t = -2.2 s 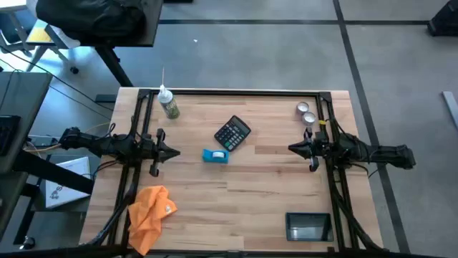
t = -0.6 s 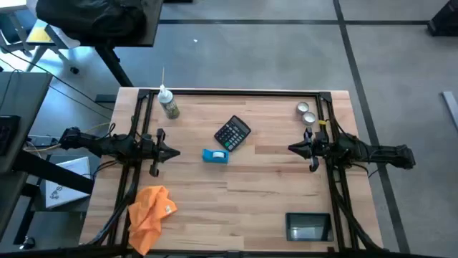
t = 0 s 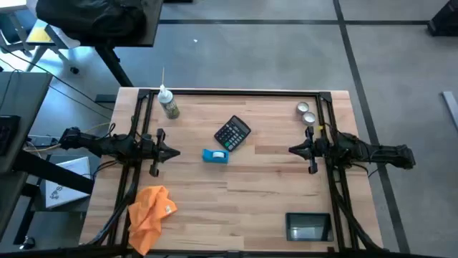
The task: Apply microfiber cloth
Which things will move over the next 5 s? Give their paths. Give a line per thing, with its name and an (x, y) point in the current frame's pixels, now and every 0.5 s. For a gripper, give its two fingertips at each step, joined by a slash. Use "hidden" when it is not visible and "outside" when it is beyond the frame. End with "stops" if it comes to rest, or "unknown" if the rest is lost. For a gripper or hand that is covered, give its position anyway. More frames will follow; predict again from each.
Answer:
left gripper: (180, 152)/(180, 154) (180, 152)/(180, 154) (180, 152)/(180, 154) (180, 152)/(180, 154) (180, 152)/(180, 154) (180, 152)/(180, 154) (175, 143)/(175, 145) (179, 154)/(178, 156) (190, 172)/(189, 174) (218, 191)/(217, 193) (227, 191)/(227, 194)
right gripper: (288, 148)/(288, 151) (301, 128)/(300, 130) (326, 115)/(324, 118) (302, 136)/(301, 138) (276, 134)/(276, 137) (265, 158)/(267, 167) (267, 180)/(272, 191) (285, 201)/(289, 215) (304, 219)/(305, 235) (307, 221)/(310, 236) (299, 217)/(304, 231)

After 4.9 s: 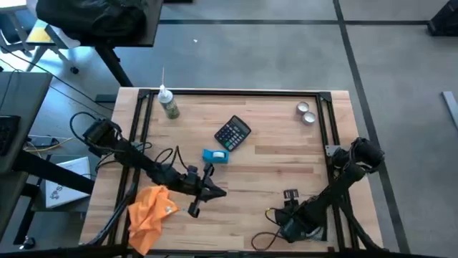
dark tablet with teal case: (304, 225) (293, 214) (281, 203) (281, 203) (281, 203) (280, 200) (277, 196) (276, 195) (274, 190) (269, 179) (264, 168)
left gripper: (227, 193)/(226, 195) (230, 186)/(229, 188) (233, 180)/(233, 182) (253, 184)/(253, 186) (256, 181)/(256, 183) (258, 181)/(257, 183) (259, 183)/(259, 185) (260, 185)/(259, 187) (255, 191)/(254, 195) (242, 200)/(242, 210) (229, 210)/(229, 224)
right gripper: (301, 219)/(306, 234) (291, 208)/(297, 223) (280, 198)/(288, 211) (292, 204)/(287, 211) (291, 207)/(284, 214) (288, 204)/(283, 210) (285, 199)/(283, 204) (286, 198)/(285, 204) (286, 193)/(284, 198) (283, 180)/(282, 184) (279, 166)/(279, 169)

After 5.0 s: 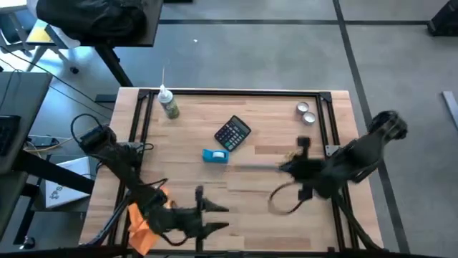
dark tablet with teal case: (264, 168) (263, 169) (263, 170) (261, 169) (257, 164) (253, 159) (251, 156) stops
left gripper: (229, 210)/(229, 224) (228, 192)/(228, 207) (228, 175)/(228, 191) (228, 159)/(228, 176) (228, 154)/(227, 169) (229, 148)/(227, 162) (229, 147)/(227, 161) (230, 147)/(229, 160) (231, 146)/(231, 159) (229, 147)/(228, 157) (228, 148)/(227, 154)
right gripper: (279, 166)/(279, 169) (278, 167)/(277, 170) (276, 167)/(275, 172) (274, 167)/(272, 172) (269, 162)/(267, 167) (264, 157)/(262, 163) (262, 154)/(259, 160) stops

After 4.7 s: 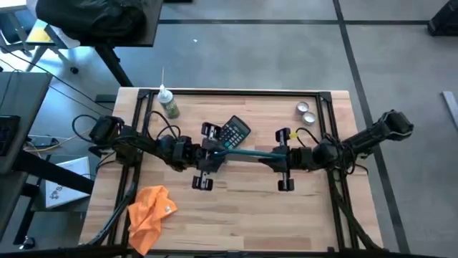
dark tablet with teal case: (250, 156) (250, 154) (250, 153) (222, 146) (200, 145) (192, 152) (190, 159) (194, 165) (198, 164) stops
left gripper: (228, 148)/(227, 156) (228, 148)/(227, 152) (227, 148)/(226, 151) (214, 138)/(215, 142) (204, 138)/(205, 141) (198, 145)/(199, 148) (195, 153)/(194, 158) (200, 162)/(200, 166) (203, 161)/(203, 166) (201, 161)/(200, 170) (197, 160)/(197, 171)
right gripper: (261, 153)/(258, 160) (261, 153)/(258, 160) (260, 145)/(260, 158) (257, 148)/(254, 162) (248, 158)/(245, 172) (232, 165)/(228, 178) (214, 148)/(210, 163) (206, 154)/(204, 169) (205, 160)/(205, 168) stops

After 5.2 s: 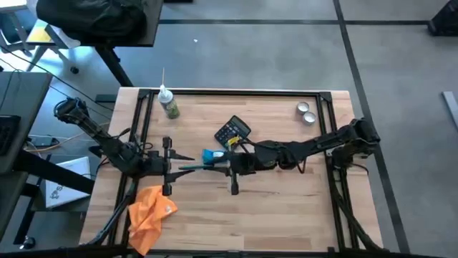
dark tablet with teal case: (197, 167) (196, 166) (199, 167) (202, 168) (202, 166) (201, 165) (216, 151) (231, 137) (233, 128) stops
left gripper: (195, 159)/(195, 171) (193, 163)/(193, 168) (197, 164)/(196, 168) (200, 165)/(200, 169) (200, 164)/(200, 168) (197, 163)/(196, 171) (179, 131)/(183, 137) (160, 100)/(171, 103) (156, 97)/(168, 101) (158, 99)/(170, 102) (161, 101)/(172, 103)
right gripper: (205, 163)/(203, 168) (204, 162)/(203, 167) (203, 161)/(202, 168) (202, 160)/(201, 170) (202, 163)/(201, 168) (201, 162)/(200, 167) (214, 148)/(214, 153) (228, 134)/(227, 138) (232, 126)/(231, 130) stops

